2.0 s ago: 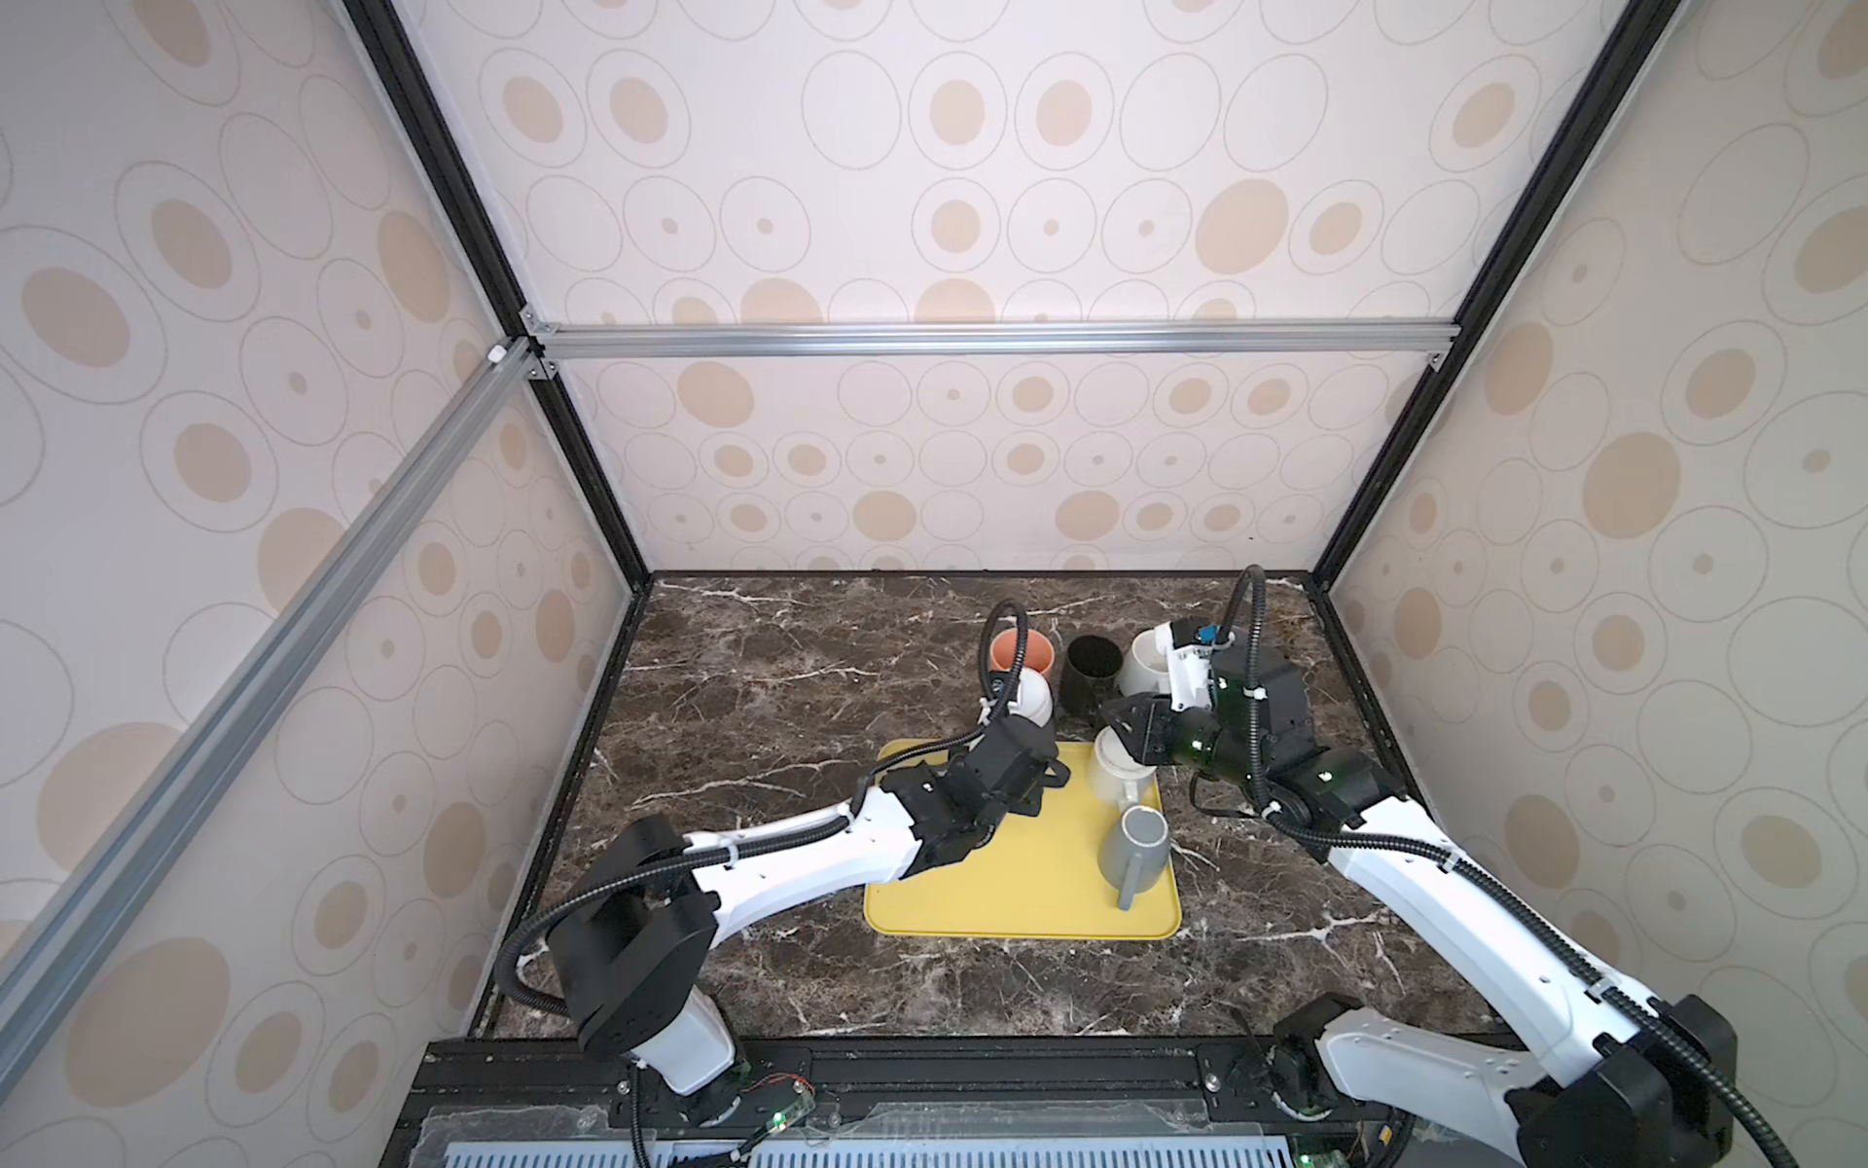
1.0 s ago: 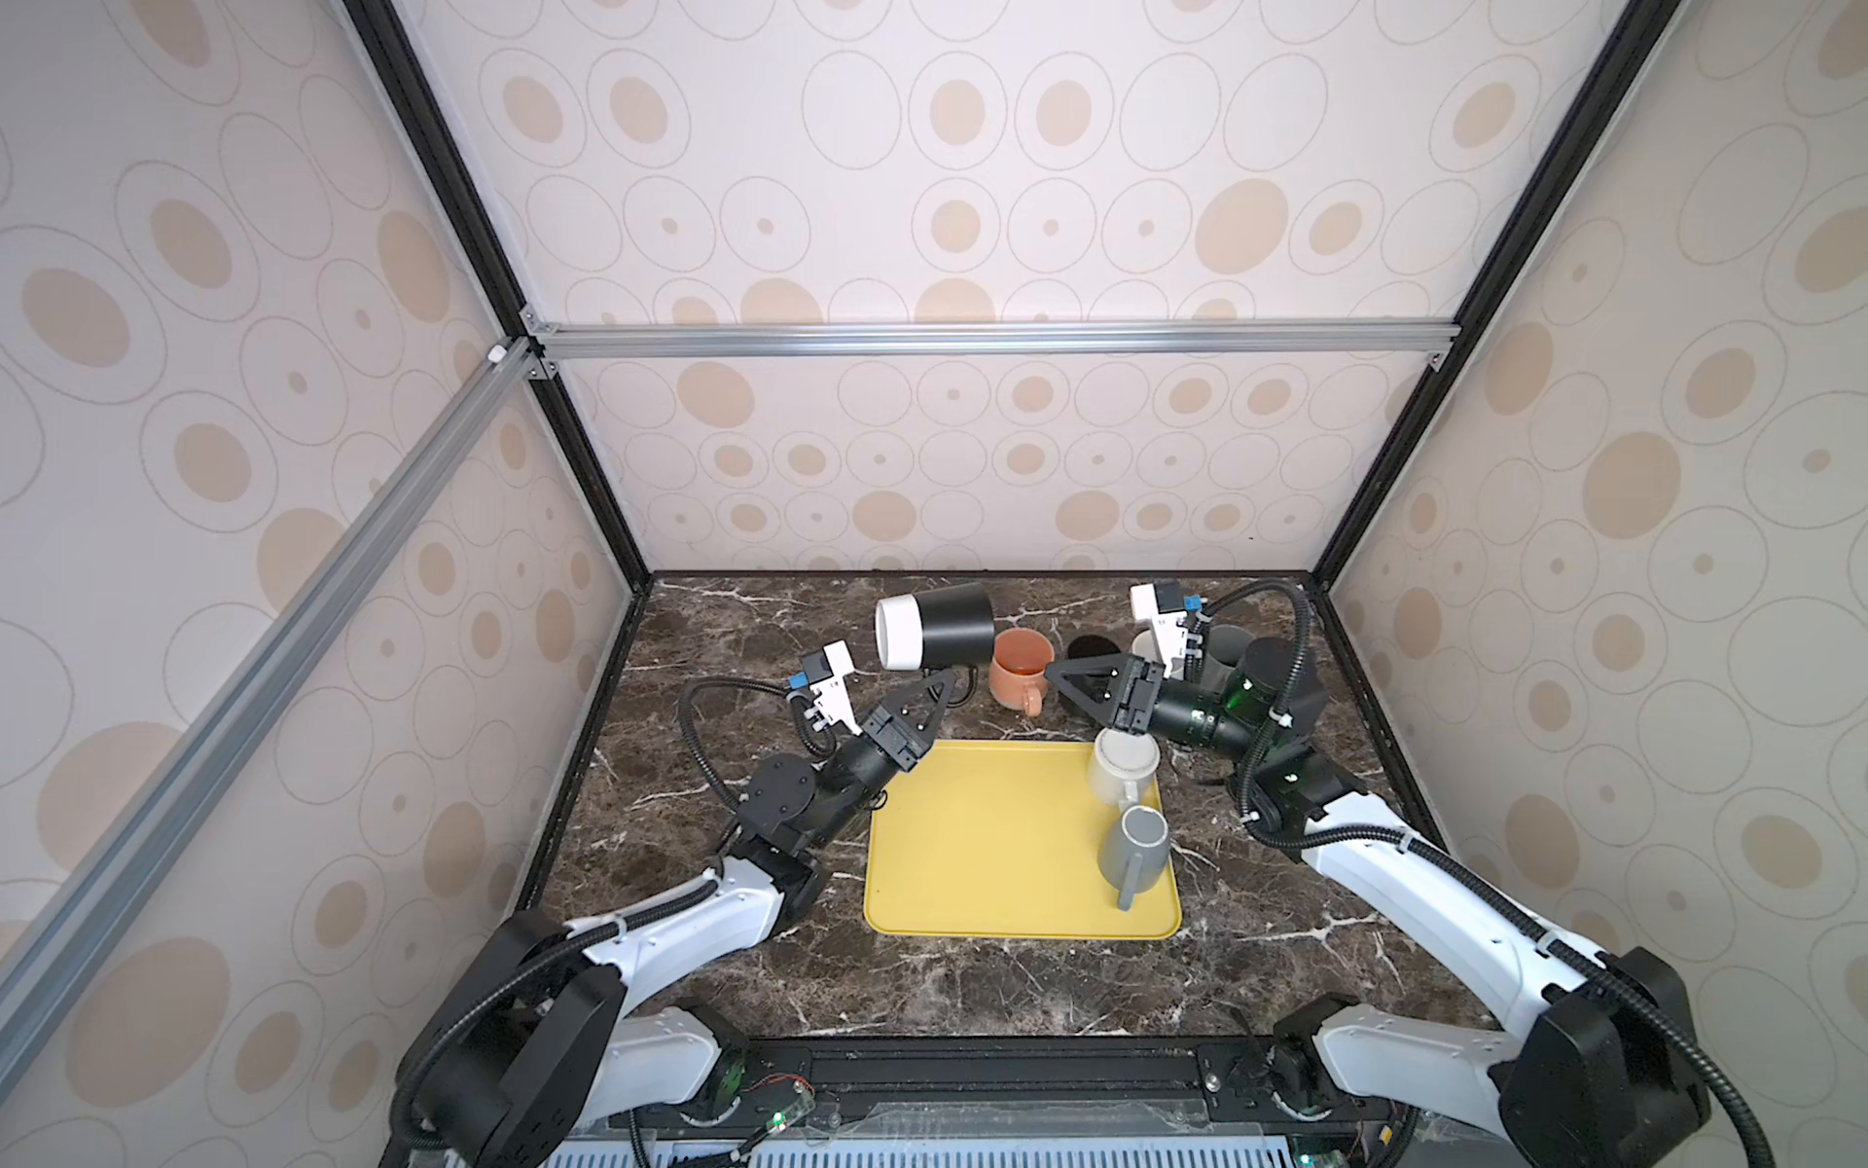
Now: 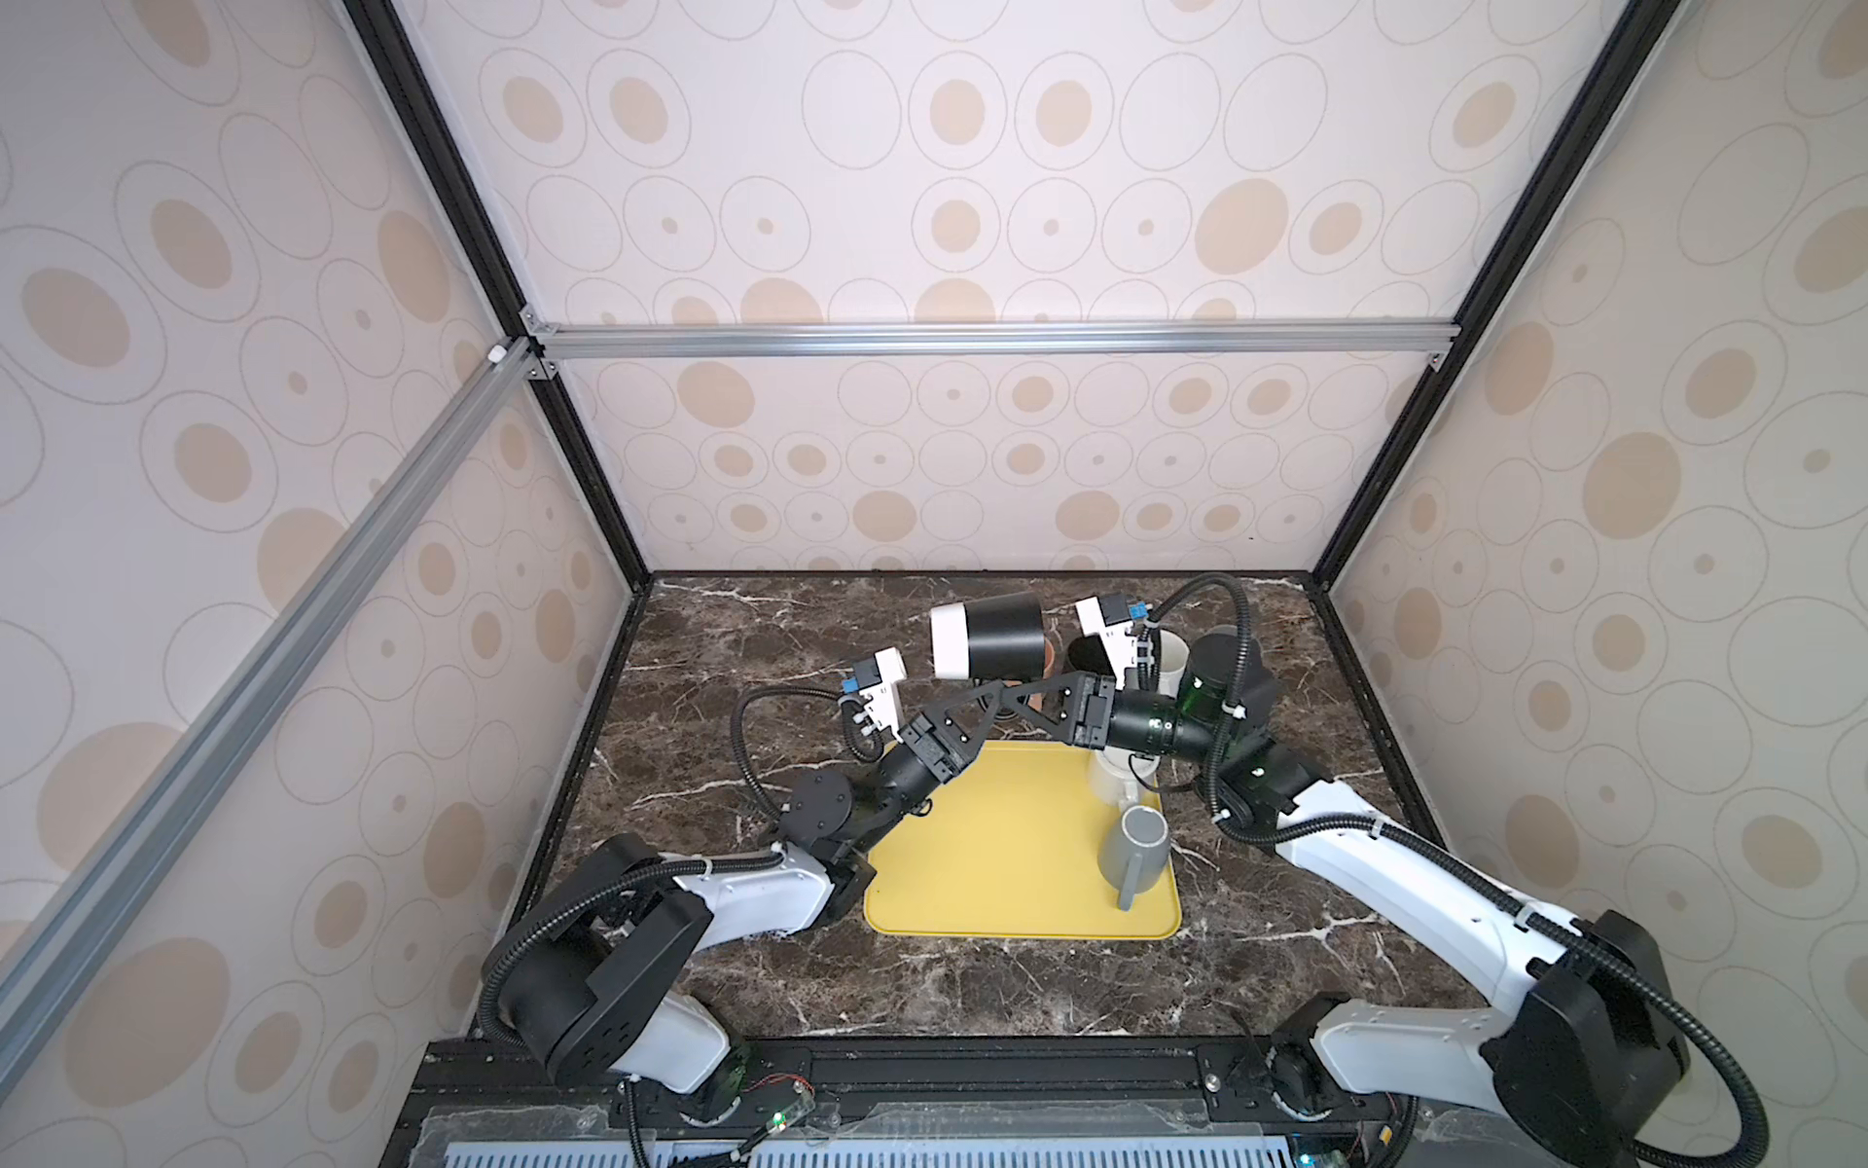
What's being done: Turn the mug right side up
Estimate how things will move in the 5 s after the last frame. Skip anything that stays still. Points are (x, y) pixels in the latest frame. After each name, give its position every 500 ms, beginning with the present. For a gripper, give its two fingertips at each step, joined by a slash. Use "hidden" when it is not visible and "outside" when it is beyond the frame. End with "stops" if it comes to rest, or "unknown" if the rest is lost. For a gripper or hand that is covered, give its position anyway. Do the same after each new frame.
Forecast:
black mug with white base: (986, 639) (981, 634) (969, 629) (955, 615) (932, 602) (925, 618) (937, 642) (949, 665) stops
left gripper: (989, 692)/(998, 701) (986, 683)/(1001, 695) (973, 693)/(992, 702) (887, 673)/(932, 673) (826, 688)/(871, 666) (816, 685)/(854, 668) (824, 695)/(860, 681) (832, 706)/(867, 693) stops
right gripper: (998, 701)/(1010, 683) (1004, 689)/(1010, 680) (997, 682)/(1003, 673) (980, 663)/(986, 654) (949, 643)/(955, 635) (927, 661)/(936, 655) (937, 681)/(947, 677) (948, 701)/(959, 698) (950, 711)/(965, 707) stops

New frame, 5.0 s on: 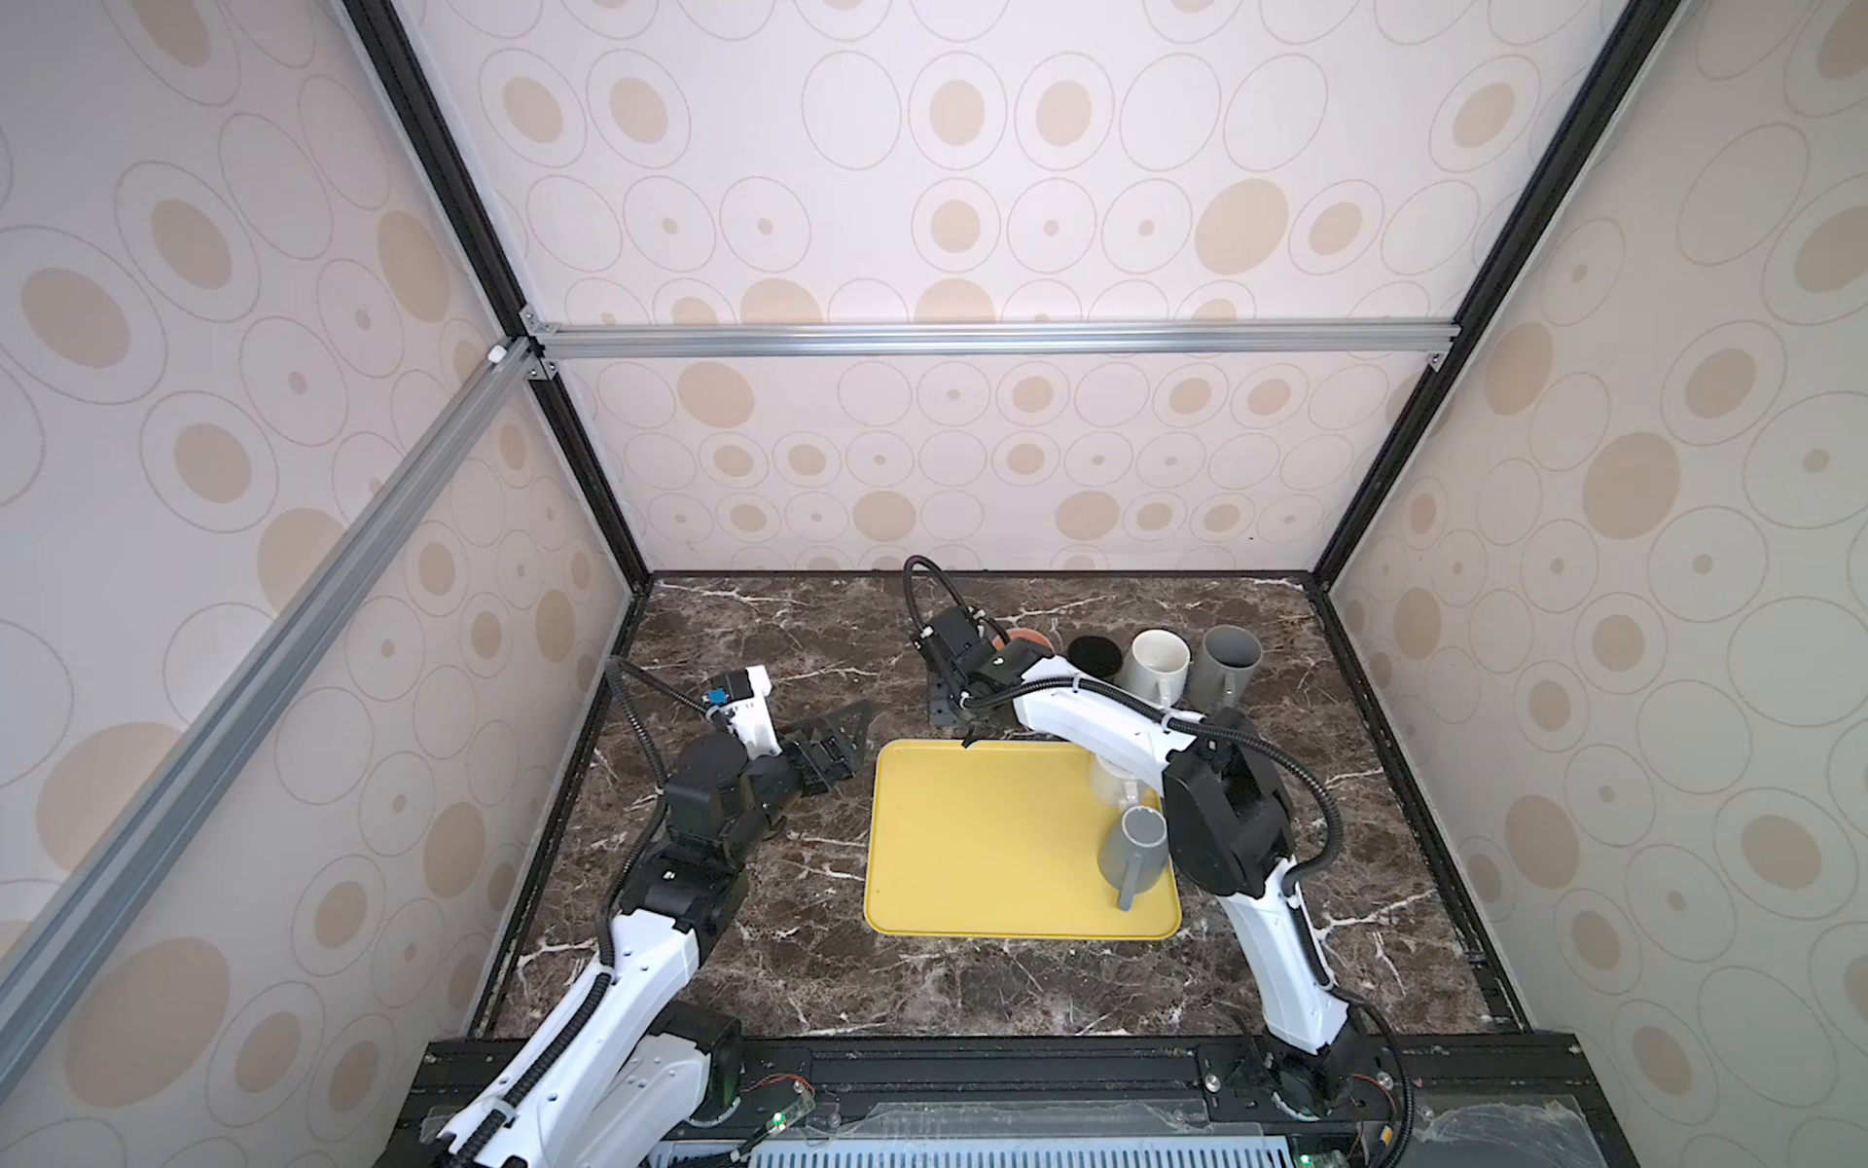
tall light gray mug: (1135, 850) (1135, 850) (1135, 850) (1135, 850) (1135, 850) (1135, 850) (1135, 850) (1135, 850) (1135, 850) (1133, 843) (1116, 817)
left gripper: (838, 715)/(873, 704) (835, 707)/(867, 698) (852, 727)/(882, 727) (947, 795)/(986, 790) (1048, 835)/(1089, 835) (1150, 867)/(1191, 876) (1145, 884)/(1188, 897) (1144, 891)/(1179, 903) (1149, 891)/(1169, 900) (1148, 882)/(1162, 891) (1129, 863)/(1141, 871)
right gripper: (940, 718)/(978, 710) (960, 710)/(995, 698) (1013, 742)/(1039, 718) (1100, 737)/(1119, 713) (1144, 748)/(1160, 723) (1176, 762)/(1191, 736) (1196, 776)/(1211, 749) stops

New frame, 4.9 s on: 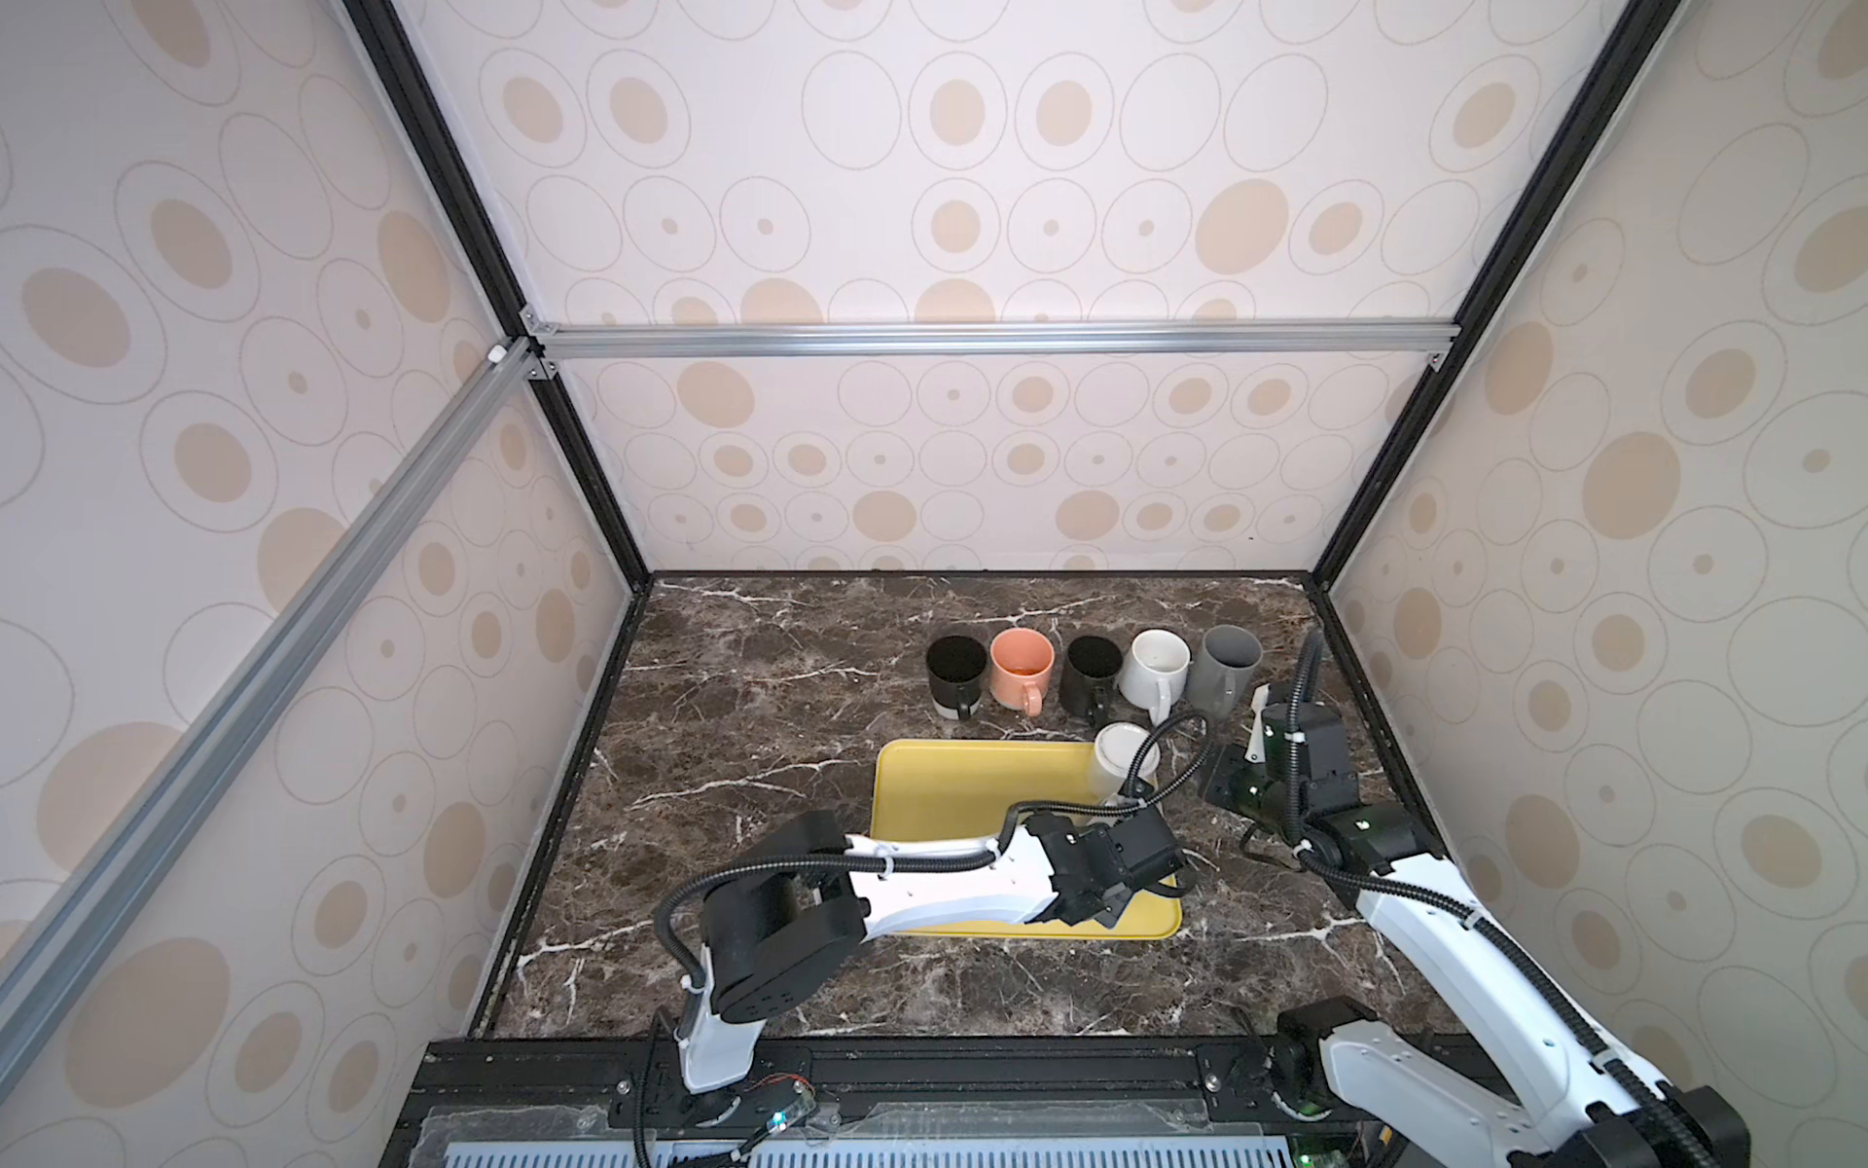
tall light gray mug: (1124, 829) (1083, 768) (978, 669) (966, 637) (940, 642) (952, 645) (952, 648) (952, 651) (931, 663) (922, 628) (893, 613)
left gripper: (1138, 873)/(1150, 882) (1092, 821)/(1103, 829) (984, 718)/(992, 727) (981, 689)/(992, 698) (960, 689)/(969, 698) (969, 695)/(978, 704) (969, 698)/(978, 707) (966, 698)/(981, 710) (934, 712)/(963, 721) (800, 730)/(841, 727) (785, 762)/(841, 756)
right gripper: (1200, 783)/(1214, 756) (1182, 774)/(1200, 748) (1130, 736)/(1144, 712) (1083, 715)/(1100, 698) (1042, 712)/(1057, 695) (1009, 718)/(1020, 698) (989, 710)/(1001, 692) (981, 704)/(986, 695) (963, 712)/(969, 704) (940, 677)/(946, 669) (905, 657)/(914, 651)

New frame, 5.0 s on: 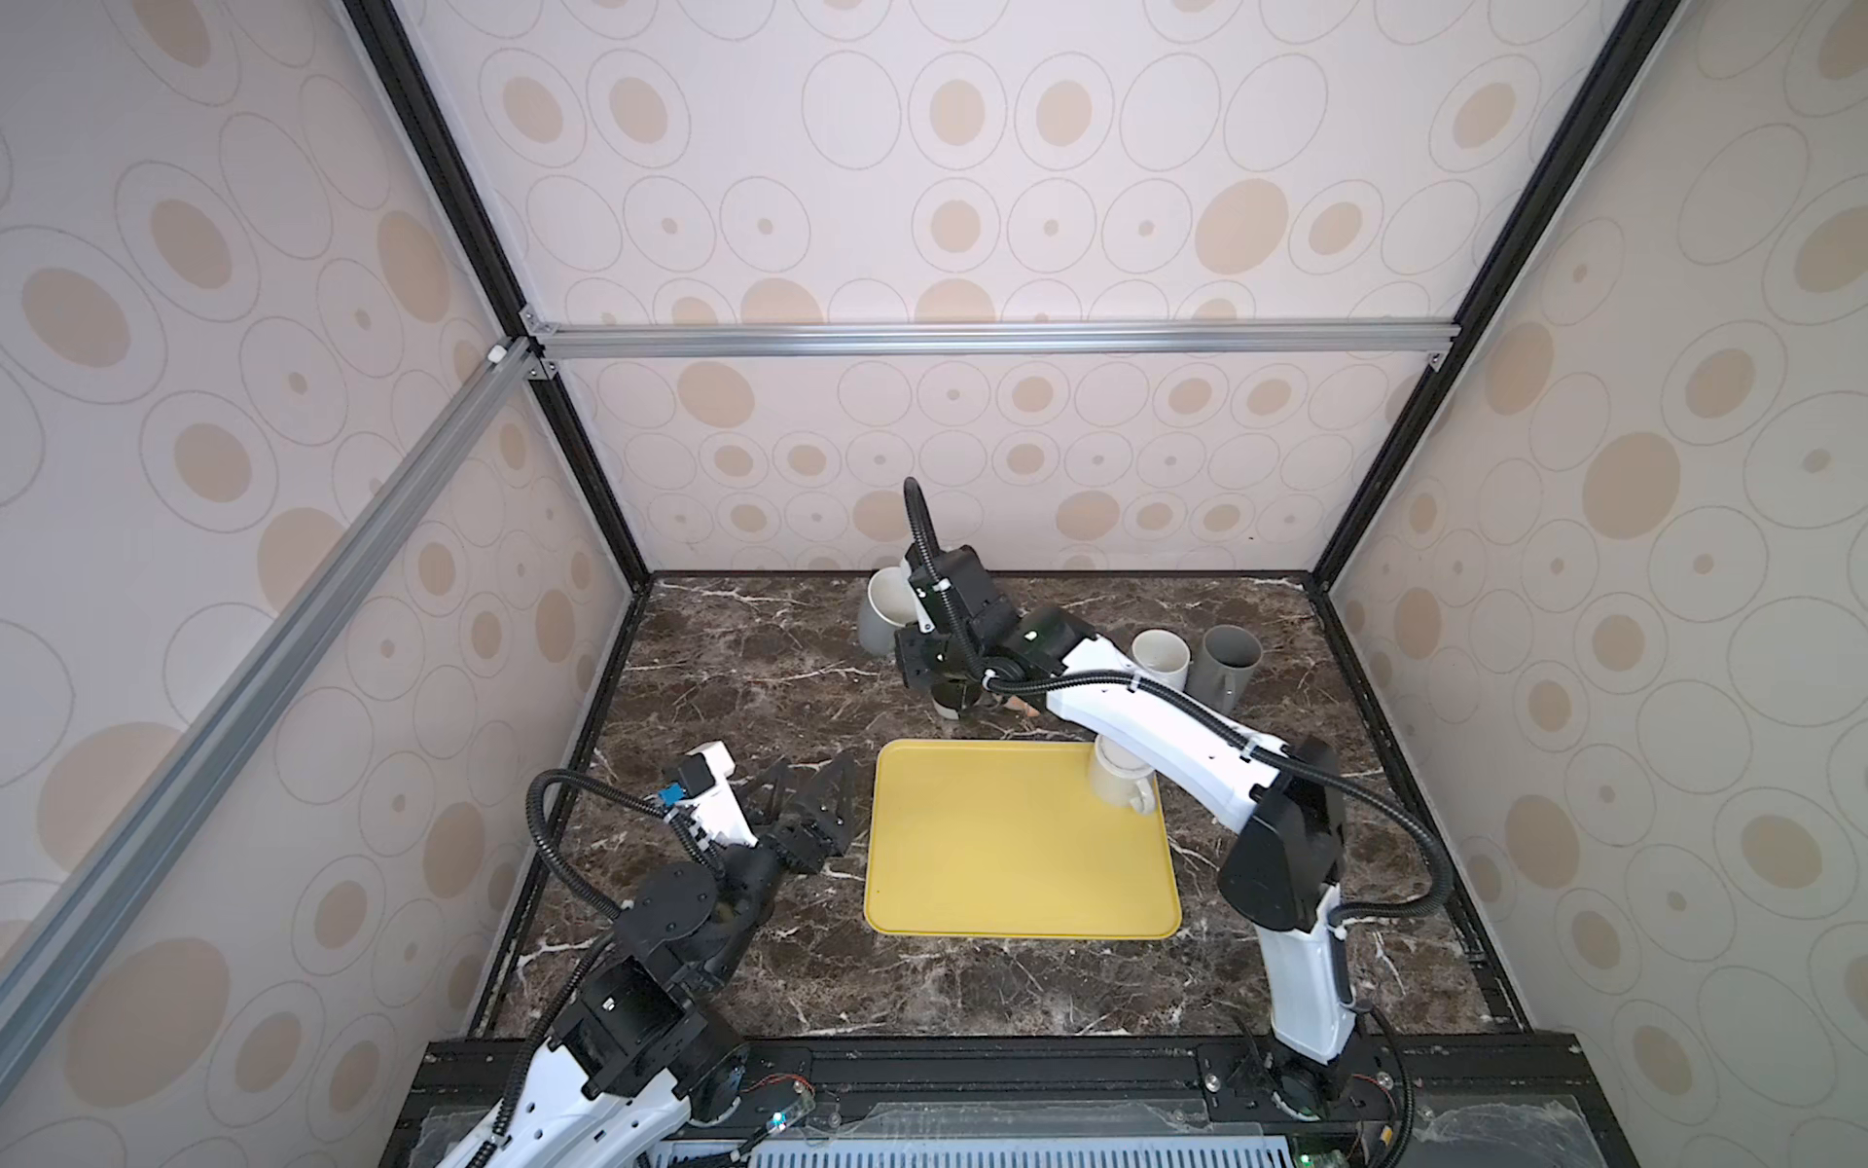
tall light gray mug: (893, 613) (879, 639) (888, 671) stops
left gripper: (785, 762)/(841, 756) (785, 765)/(844, 759) (790, 767)/(846, 762) (799, 769)/(855, 763) (807, 771)/(865, 765) (808, 771)/(867, 765) (808, 771)/(867, 765) (832, 765)/(893, 756) (911, 774)/(969, 765) (1027, 783)/(1077, 774) (1128, 797)/(1174, 803)
right gripper: (905, 657)/(914, 651) (879, 680)/(890, 675) (886, 710)/(898, 706) (890, 717)/(903, 714) (891, 719)/(912, 714) (887, 719)/(920, 711) (885, 711)/(922, 702) (925, 701)/(960, 686) (1027, 724)/(1054, 701) (1141, 730)/(1159, 704) (1200, 752)/(1215, 725)

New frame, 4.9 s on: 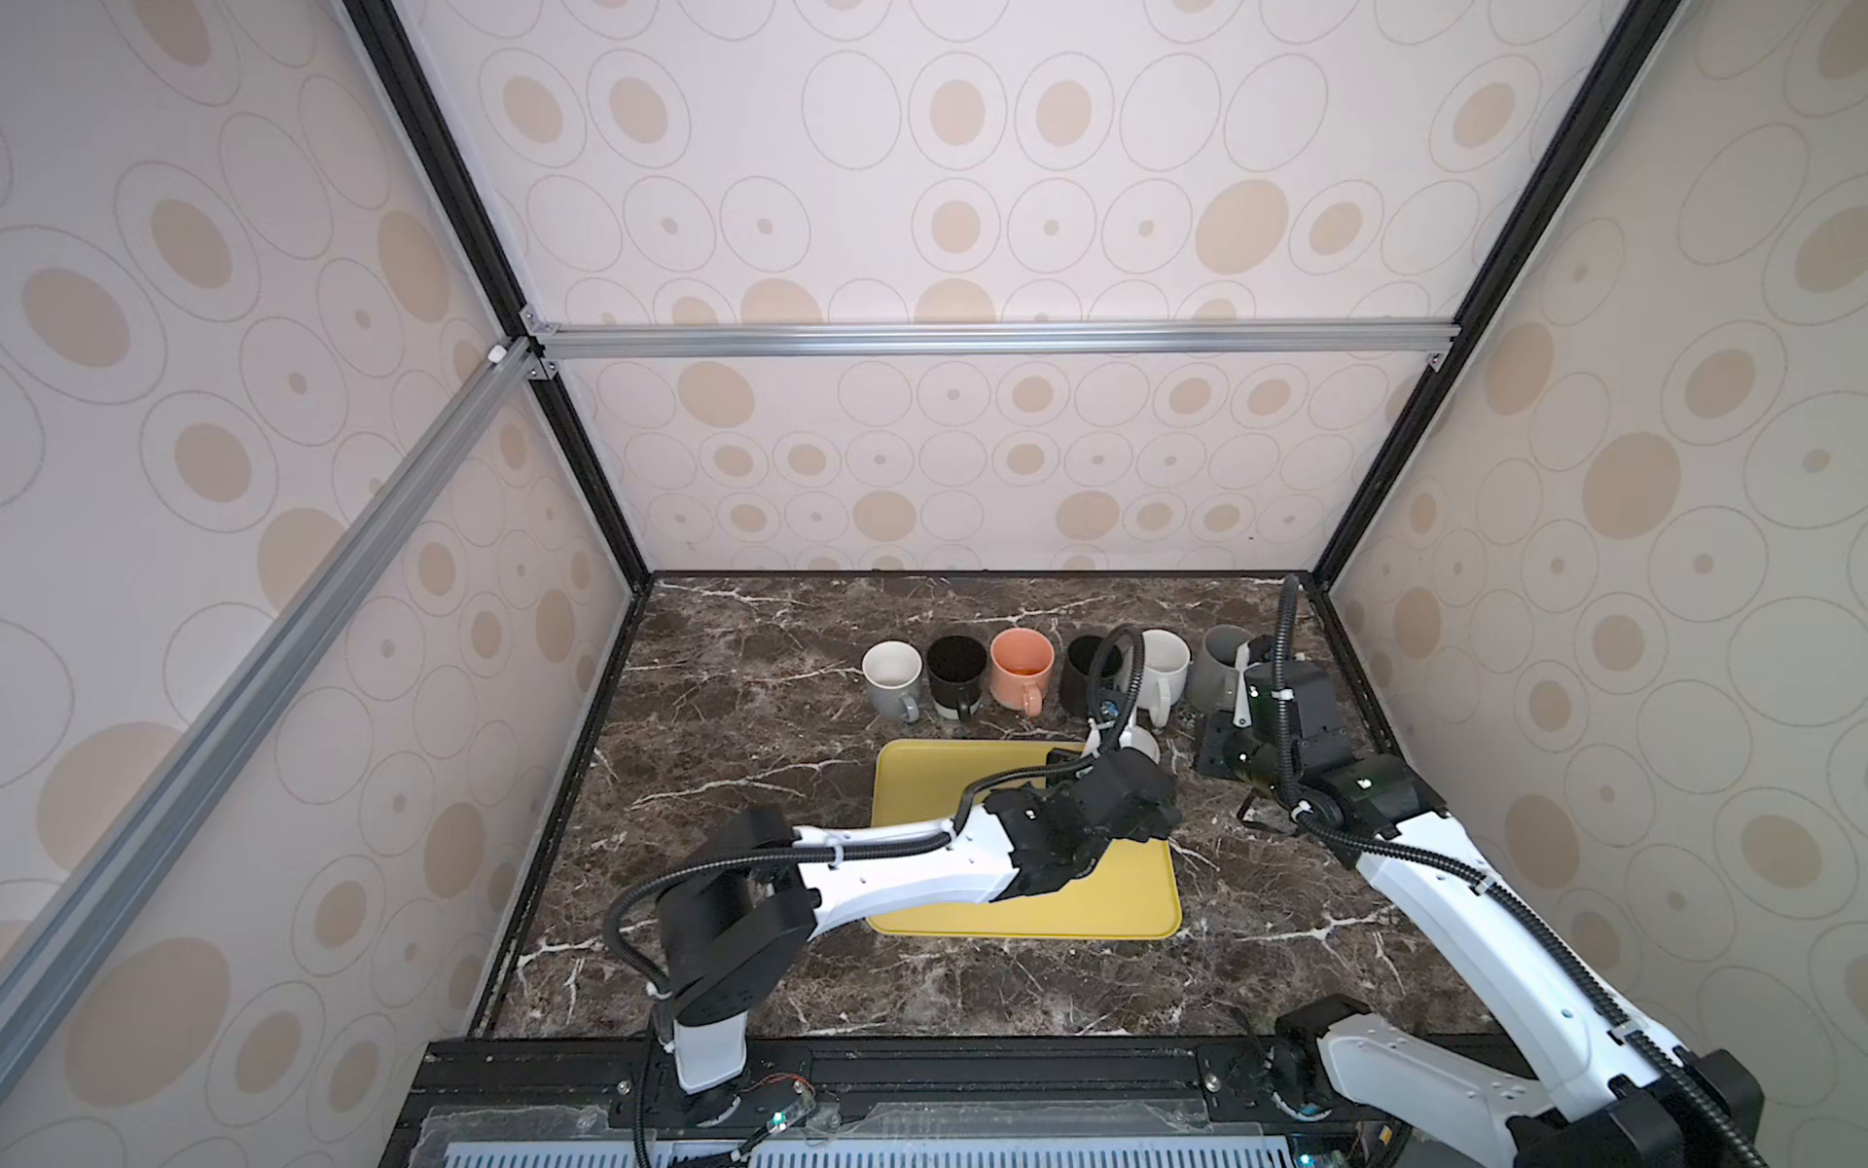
white mug with red interior: (1124, 765) (1124, 765) (1120, 765) (1116, 765) (1112, 765) (1110, 763) (1109, 762) (1109, 760) (1107, 750) (1124, 715) (1112, 660)
left gripper: (1124, 794)/(1170, 800) (1147, 806)/(1188, 815) (1140, 806)/(1175, 815) (1134, 805)/(1162, 814) (1132, 803)/(1152, 811) (1132, 801)/(1146, 807) (1132, 800)/(1144, 806) (1132, 798)/(1144, 804) (1130, 785)/(1142, 791) (1150, 750)/(1162, 756) (1138, 710)/(1150, 715)

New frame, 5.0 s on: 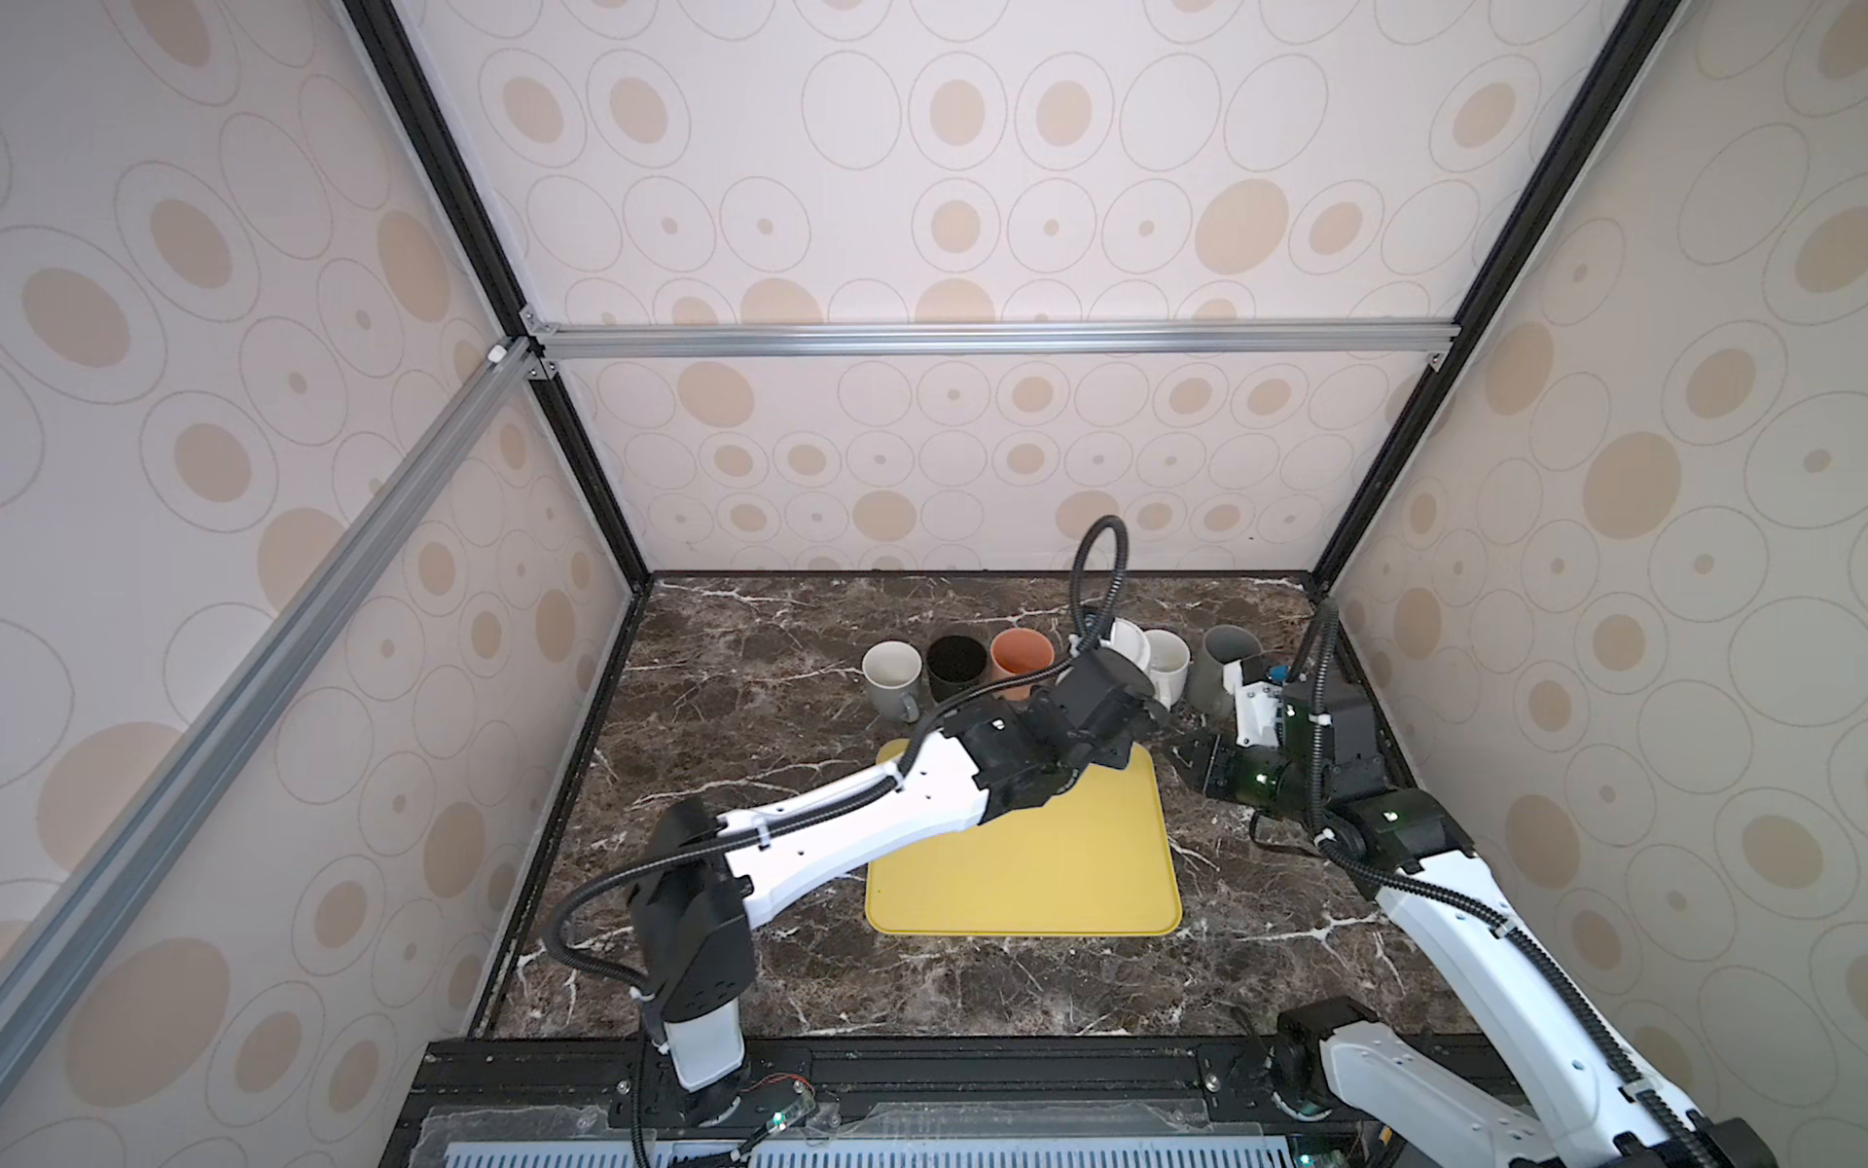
white mug with red interior: (1112, 660) (986, 587) (943, 569) (943, 555) (946, 558) (936, 558) (902, 578) (848, 585) (808, 598) (819, 640) (828, 671)
left gripper: (1138, 710)/(1150, 715) (978, 637)/(986, 645) (934, 610)/(943, 619) (934, 602)/(943, 610) (937, 604)/(946, 613) (925, 604)/(941, 620) (870, 619)/(890, 634) (798, 663)/(825, 658) (741, 700)/(773, 680) (739, 709)/(771, 693) (746, 723)/(780, 709)
right gripper: (1162, 753)/(1179, 730) (1106, 721)/(1124, 701) (1033, 639)/(1051, 622) (1001, 613)/(1016, 596) (969, 622)/(984, 604) (957, 615)/(964, 604) (922, 628)/(928, 619) (864, 631)/(871, 622) (818, 642)/(828, 634) (824, 684)/(835, 677) (829, 713)/(841, 707)

